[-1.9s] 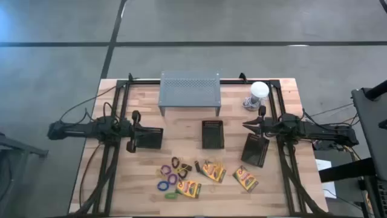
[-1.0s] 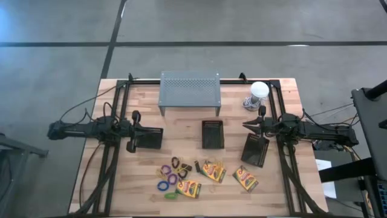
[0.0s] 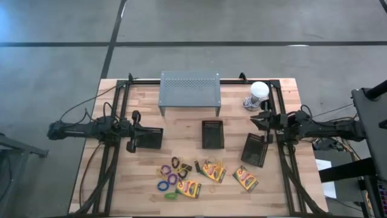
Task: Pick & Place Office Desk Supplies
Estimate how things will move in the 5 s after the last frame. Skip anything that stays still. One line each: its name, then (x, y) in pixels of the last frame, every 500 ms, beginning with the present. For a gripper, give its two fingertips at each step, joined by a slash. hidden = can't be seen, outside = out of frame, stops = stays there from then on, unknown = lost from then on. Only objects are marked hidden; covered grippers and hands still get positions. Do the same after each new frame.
black plastic basket: (213, 134) (213, 134) (213, 134) (213, 134) (207, 118) (200, 95) (208, 88) stops
robot's left gripper: (153, 132)/(153, 133) (153, 131)/(153, 132) (154, 128)/(154, 129) (155, 129)/(155, 129) (155, 126)/(155, 127) (154, 125)/(154, 126) (154, 125)/(154, 126) (154, 125)/(154, 126) (156, 124)/(156, 124) (164, 139)/(164, 139) (158, 144)/(160, 146)
robot's right gripper: (249, 119)/(249, 118) (217, 135)/(217, 133) (213, 150)/(212, 144) (212, 152)/(211, 147) (206, 148)/(206, 147) (203, 104)/(203, 104) (207, 98)/(207, 98) (205, 98)/(206, 93) (196, 135)/(195, 130) (199, 142)/(199, 138) (201, 142)/(201, 139)

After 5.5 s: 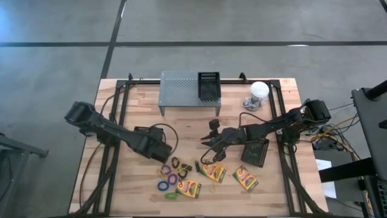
black plastic basket: (148, 138) (148, 139) (148, 140) (153, 138) (161, 135) (169, 121) (178, 101) (184, 85) stops
robot's left gripper: (154, 138)/(161, 142) (158, 136)/(164, 139) (158, 135)/(165, 138) (161, 142)/(163, 143) (163, 161)/(164, 161) (173, 109)/(173, 109) (181, 100)/(181, 100) (184, 97)/(184, 98) (186, 95)/(187, 98) (182, 90)/(184, 95) (154, 84)/(157, 87)
robot's right gripper: (201, 142)/(201, 140) (201, 142)/(200, 140) (201, 142)/(201, 140) (201, 142)/(201, 140) (201, 142)/(201, 140) (200, 142)/(200, 139) (206, 143)/(206, 140) (223, 139)/(223, 136) stops

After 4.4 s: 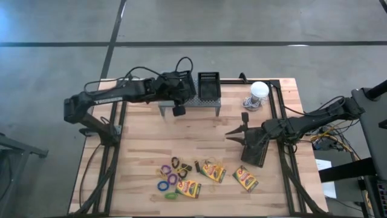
robot's left gripper: (188, 90)/(189, 96) (158, 84)/(161, 88) (158, 86)/(159, 87) (165, 87)/(165, 87) (171, 82)/(171, 82) (175, 81)/(175, 81) (174, 80)/(174, 80) (172, 99)/(172, 99) (178, 135)/(178, 136) (180, 138)/(180, 138) (187, 142)/(187, 143)
robot's right gripper: (226, 138)/(226, 135) (226, 138)/(225, 135) (226, 138)/(225, 135) (226, 138)/(225, 135) (226, 138)/(225, 135) (226, 138)/(225, 135) (226, 138)/(225, 135) (234, 140)/(234, 134) (241, 159)/(241, 150) (244, 159)/(244, 151) (254, 169)/(253, 161)

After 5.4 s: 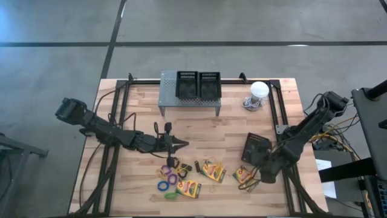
black plastic basket: (255, 150) (244, 151) (199, 149) (180, 144) (178, 139) (179, 139) (179, 139) (179, 139) (178, 140) (174, 144) (170, 122)
robot's left gripper: (189, 143)/(189, 145) (196, 147)/(196, 154) (182, 148)/(183, 154) (168, 145)/(170, 151) (168, 145)/(169, 151) (168, 145)/(169, 151) (177, 154)/(177, 160) (184, 150)/(185, 158) (183, 151)/(184, 155) (177, 153)/(177, 154) (163, 121)/(163, 121)
robot's right gripper: (257, 167)/(257, 160) (250, 164)/(250, 164) (207, 158)/(207, 158) (188, 156)/(188, 156) (186, 152)/(186, 152) (184, 154)/(183, 149) (202, 154)/(201, 146) (213, 146)/(213, 139) stops

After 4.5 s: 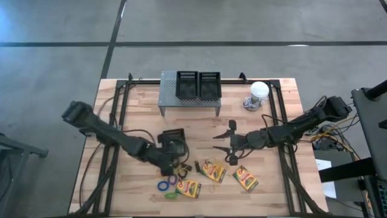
black plastic basket: (174, 144) (170, 122) (167, 100) (165, 86) stops
robot's left gripper: (177, 153)/(177, 154) (163, 121)/(163, 121) (165, 98)/(165, 99) (169, 94)/(169, 98) (163, 90)/(165, 95) (174, 134)/(174, 137) (193, 158)/(194, 160) (194, 152)/(195, 154) stops
robot's right gripper: (213, 146)/(213, 139) (213, 146)/(213, 138) (213, 146)/(213, 138) (213, 146)/(213, 138) (213, 146)/(213, 138) (218, 156)/(217, 148) (217, 169)/(215, 161) (214, 169)/(213, 164) (214, 166)/(214, 165) (215, 173)/(214, 169) (214, 166)/(214, 165)

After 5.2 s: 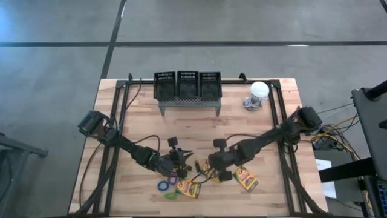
tan rubber band: (209, 165) (208, 137) (207, 109) (206, 86) hidden hidden hidden hidden hidden hidden hidden
tan rubber band: hidden hidden hidden (211, 161) (211, 161) (211, 161) (211, 161) (210, 154) (208, 135) (207, 113) (206, 91)
robot's right gripper: (212, 161)/(212, 161) (215, 106)/(215, 106) (213, 77)/(213, 77) (209, 84)/(211, 80) (220, 137)/(220, 131) (223, 147)/(223, 142) (209, 155)/(209, 148) (210, 149)/(210, 149) (211, 104)/(211, 104) (208, 81)/(208, 81) (209, 86)/(211, 82)

